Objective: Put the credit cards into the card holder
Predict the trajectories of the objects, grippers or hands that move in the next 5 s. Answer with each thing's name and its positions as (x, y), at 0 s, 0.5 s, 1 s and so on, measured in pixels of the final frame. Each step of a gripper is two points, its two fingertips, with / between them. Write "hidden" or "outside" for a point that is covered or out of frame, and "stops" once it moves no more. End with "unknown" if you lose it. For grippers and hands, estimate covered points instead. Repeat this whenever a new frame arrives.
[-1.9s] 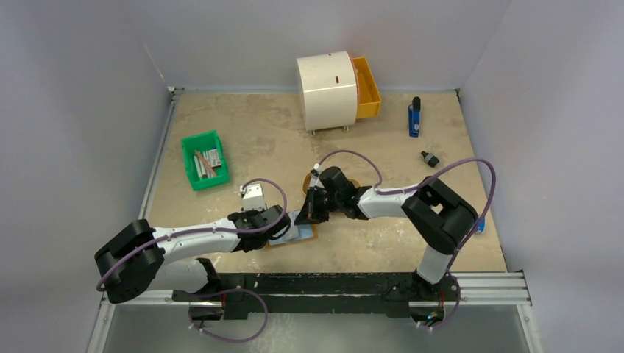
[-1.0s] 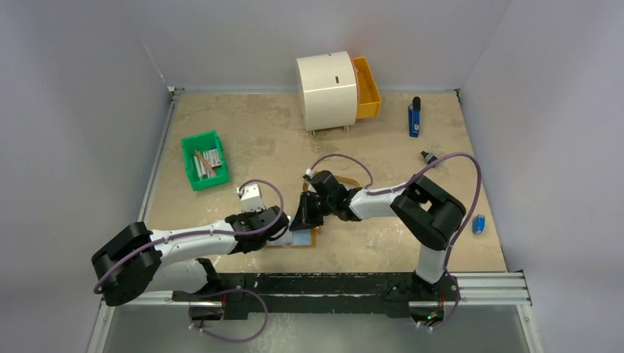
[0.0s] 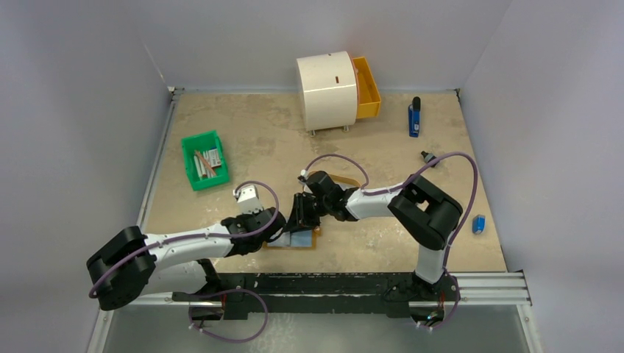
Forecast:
robot's left gripper: (264, 227)/(266, 226) (265, 227)/(266, 226) (255, 230)/(262, 228) (252, 216)/(272, 209) (252, 217)/(273, 210) (252, 217)/(273, 211) stops
robot's right gripper: (285, 230)/(289, 231) (282, 232)/(286, 232) (288, 225)/(298, 225) (332, 203)/(341, 205) (330, 183)/(340, 188) (324, 188)/(333, 192) (325, 190)/(328, 191) (327, 185)/(327, 185) (326, 185)/(326, 185) (322, 188)/(330, 192) (322, 189)/(328, 191)

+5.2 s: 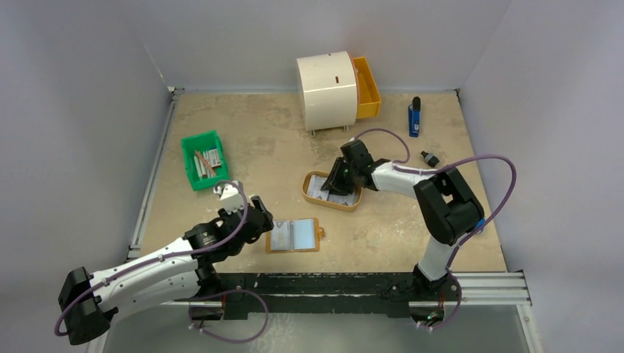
silver credit card: (327, 189) (327, 189) (327, 188) (327, 185) (327, 186) (326, 199) (324, 213) (324, 230) (324, 243) stops
robot's left gripper: (250, 222)/(270, 215) (251, 222)/(271, 215) (251, 222)/(271, 215) (251, 222)/(271, 215) (250, 220)/(270, 213) (253, 218)/(273, 212) (278, 226)/(300, 225) (286, 222)/(306, 221) (281, 225)/(301, 223) stops
robot's right gripper: (323, 189)/(328, 191) (327, 191)/(331, 193) (329, 189)/(331, 190) (329, 186)/(329, 186) (330, 177)/(330, 177) (328, 170)/(328, 170) (338, 225)/(338, 225) (327, 231)/(327, 231) (326, 237)/(326, 237) stops

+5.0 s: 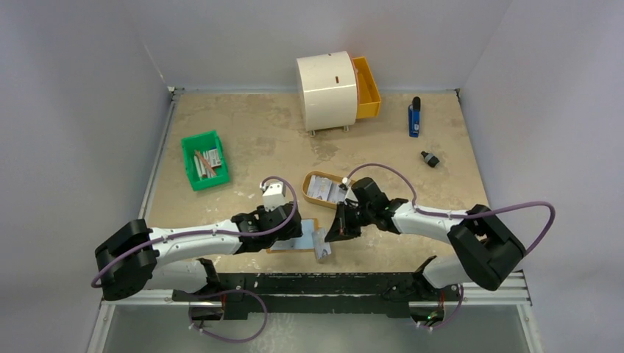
silver credit card: (323, 245) (323, 246) (322, 247) (319, 248) (317, 247) (312, 245) stops
robot's right gripper: (325, 239)/(325, 239) (326, 239)/(326, 239) (326, 242)/(326, 242) (322, 244)/(322, 244) (319, 241)/(319, 241) (312, 239)/(312, 239) (311, 239)/(311, 239) (308, 238)/(308, 238) (308, 239)/(308, 239) (310, 239)/(310, 239) (313, 241)/(313, 241)

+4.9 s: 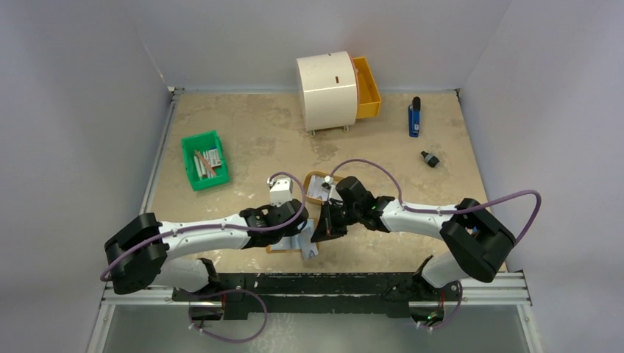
silver credit card: (308, 245) (310, 246) (311, 247) (311, 247) (314, 244) (316, 256) (307, 255) (309, 254) (308, 248) (303, 239) (297, 242)
robot's left gripper: (291, 222)/(295, 222) (289, 222)/(300, 221) (290, 221)/(302, 220) (292, 224)/(297, 224) (292, 224)/(294, 224) (292, 224)/(293, 224) (292, 224)/(293, 224) (289, 225)/(293, 224) (283, 224)/(285, 224) (275, 227)/(277, 227) (272, 227)/(277, 226)
robot's right gripper: (312, 240)/(312, 240) (314, 242)/(314, 242) (314, 242)/(314, 242) (314, 242)/(314, 242) (317, 240)/(317, 240) (319, 251)/(319, 251) (309, 252)/(309, 252) (312, 249)/(312, 249) (314, 246)/(314, 246) (304, 233)/(304, 233) (300, 236)/(300, 236)

